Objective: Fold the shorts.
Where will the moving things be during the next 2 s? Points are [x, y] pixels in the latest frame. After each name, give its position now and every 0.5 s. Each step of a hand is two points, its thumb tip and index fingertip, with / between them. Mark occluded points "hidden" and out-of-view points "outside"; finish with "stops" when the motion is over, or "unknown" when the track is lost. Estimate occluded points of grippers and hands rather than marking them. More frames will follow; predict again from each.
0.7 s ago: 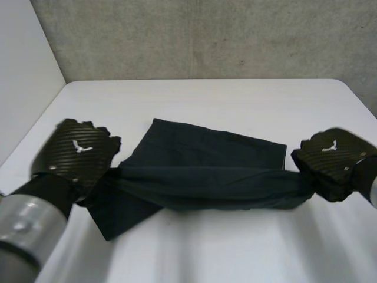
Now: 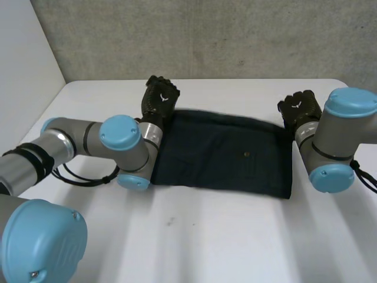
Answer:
dark shorts: [220, 153] [212, 154] [219, 156] [239, 165] [217, 171]
left robot hand: [172, 111]/[178, 94] [150, 127]/[161, 68] [145, 187]/[148, 128] [143, 172]/[148, 111] [145, 138]/[150, 75]
right robot hand: [285, 125]/[280, 106] [285, 149]/[272, 129] [282, 169]/[278, 150] [288, 138]/[279, 125] [190, 156]/[173, 137]

